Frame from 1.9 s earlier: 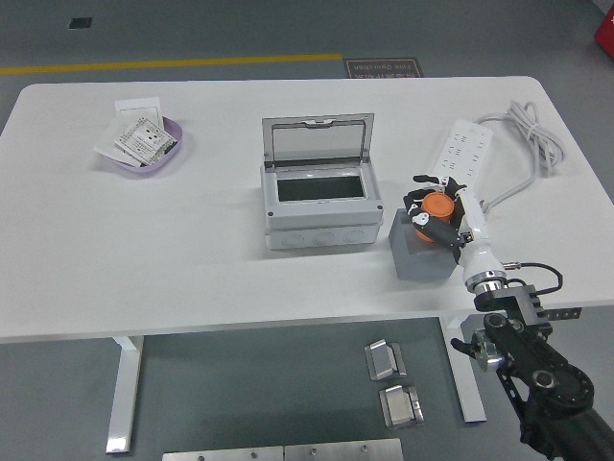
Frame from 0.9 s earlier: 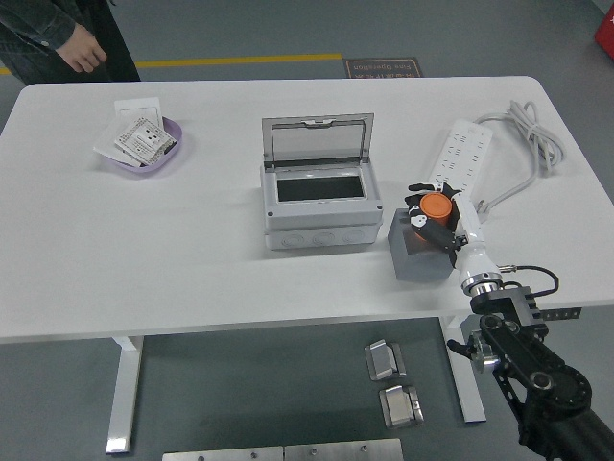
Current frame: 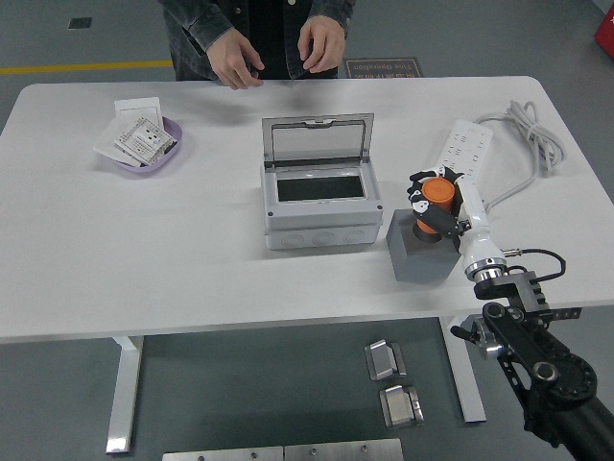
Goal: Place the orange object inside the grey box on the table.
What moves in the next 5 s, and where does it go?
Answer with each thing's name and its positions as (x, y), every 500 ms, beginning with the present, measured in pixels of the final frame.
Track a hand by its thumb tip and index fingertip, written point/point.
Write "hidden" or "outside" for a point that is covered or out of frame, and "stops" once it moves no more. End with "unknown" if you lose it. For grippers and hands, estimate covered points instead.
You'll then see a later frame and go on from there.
orange cylinder: (435, 205) (389, 154) (309, 167) (316, 163) (319, 165) (321, 173) (322, 179) (314, 189) (309, 191) stops
white and black robot hand: (412, 196)/(411, 178) (359, 158)/(353, 139) (285, 182)/(285, 141) (295, 177)/(292, 138) (299, 178)/(293, 143) (300, 185)/(294, 153) (295, 188)/(294, 157) (276, 198)/(283, 154) (262, 160)/(273, 115) (273, 125)/(289, 84) (291, 131)/(308, 94)
human hand on the left: (263, 67)/(261, 84) (307, 103)/(306, 123) (305, 110)/(301, 134) stops
human hand on the right: (303, 59)/(306, 67) (319, 109)/(324, 142) (321, 110)/(328, 143) (322, 110)/(329, 145) (322, 109)/(329, 148) stops

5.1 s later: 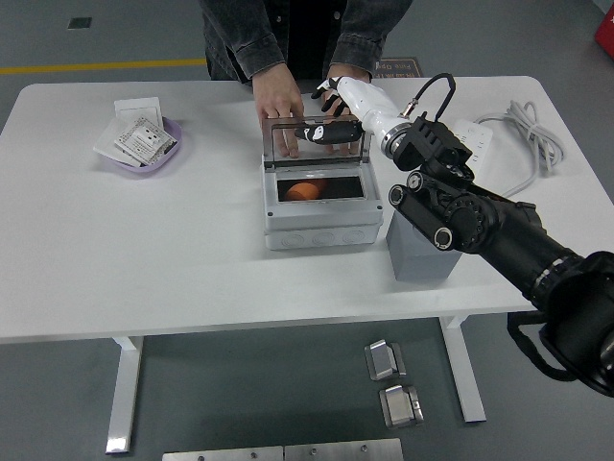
transparent hinged lid of grey box: (318, 139) (318, 143) (319, 155) (319, 172) (319, 181) stops
white and black robot hand: (295, 133)/(312, 96) (277, 143)/(292, 106) (287, 168)/(300, 130) (289, 184)/(301, 145) (310, 179)/(323, 140) (379, 163)/(390, 120) (474, 165)/(472, 122) (505, 165)/(501, 117) (493, 177)/(494, 136) (491, 179)/(491, 138) (498, 170)/(500, 127)
human hand on the left: (303, 109)/(301, 134) (303, 109)/(301, 134) (303, 111)/(301, 132) (298, 109)/(290, 128) (223, 54)/(214, 70) (170, 51)/(162, 61) outside outside outside outside outside
human hand on the right: (324, 109)/(329, 152) (324, 109)/(329, 151) (324, 109)/(328, 146) (324, 109)/(328, 140) (318, 113)/(329, 122) outside outside outside outside outside outside

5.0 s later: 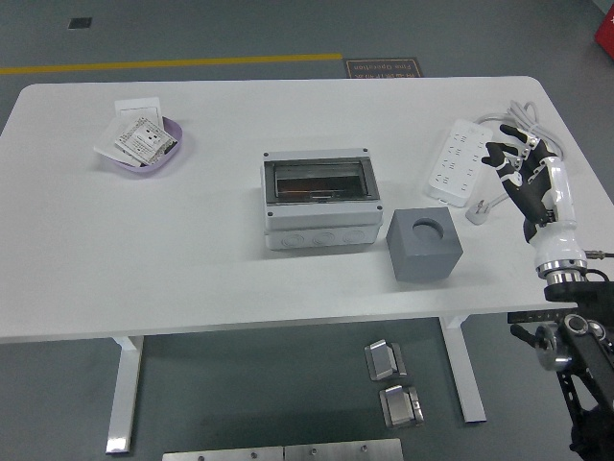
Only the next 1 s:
white and black robot hand: (498, 170)/(500, 127) (490, 173)/(493, 132) (481, 170)/(483, 128)

